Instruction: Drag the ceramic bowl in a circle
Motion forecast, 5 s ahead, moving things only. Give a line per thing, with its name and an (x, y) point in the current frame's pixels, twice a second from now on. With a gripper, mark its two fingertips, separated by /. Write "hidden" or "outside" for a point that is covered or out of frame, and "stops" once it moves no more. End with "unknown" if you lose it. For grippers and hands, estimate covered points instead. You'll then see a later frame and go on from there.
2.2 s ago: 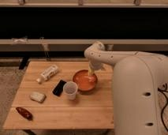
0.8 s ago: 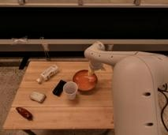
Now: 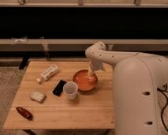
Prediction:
orange ceramic bowl: (85, 81) (85, 81) (85, 81) (85, 81) (83, 80) (85, 78) (89, 76) (96, 76) (101, 81) (98, 86) (90, 84)
robot's right gripper: (89, 76)/(103, 71) (87, 80)/(101, 75) (86, 83)/(100, 78) (88, 85)/(98, 81) (93, 81)/(96, 81) (95, 76)/(96, 75) (97, 73)/(98, 73) (107, 75)/(108, 75) (114, 79)/(115, 79) (109, 81)/(110, 81) (99, 78)/(100, 78)

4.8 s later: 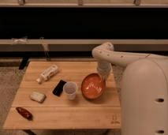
orange ceramic bowl: (93, 86) (88, 80) (88, 74) (92, 72) (97, 74) (96, 77) (94, 81) (87, 79) (84, 75) (89, 72) (91, 75)
robot's right gripper: (103, 80)/(104, 80) (97, 75)/(98, 75) (97, 68)/(97, 68) (102, 69)/(102, 68) (111, 72)/(112, 71) (109, 76)/(110, 76) (104, 75)/(104, 74) (95, 72)/(96, 72) (91, 67)/(92, 67) (98, 67)/(99, 67) (106, 73)/(107, 73)

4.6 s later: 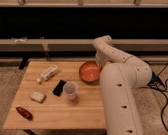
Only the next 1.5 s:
orange ceramic bowl: (90, 72) (92, 76) (93, 81) (90, 81)
robot's right gripper: (100, 68)/(101, 68) (106, 74)/(107, 74) (99, 77)/(107, 73) (91, 77)/(103, 71)

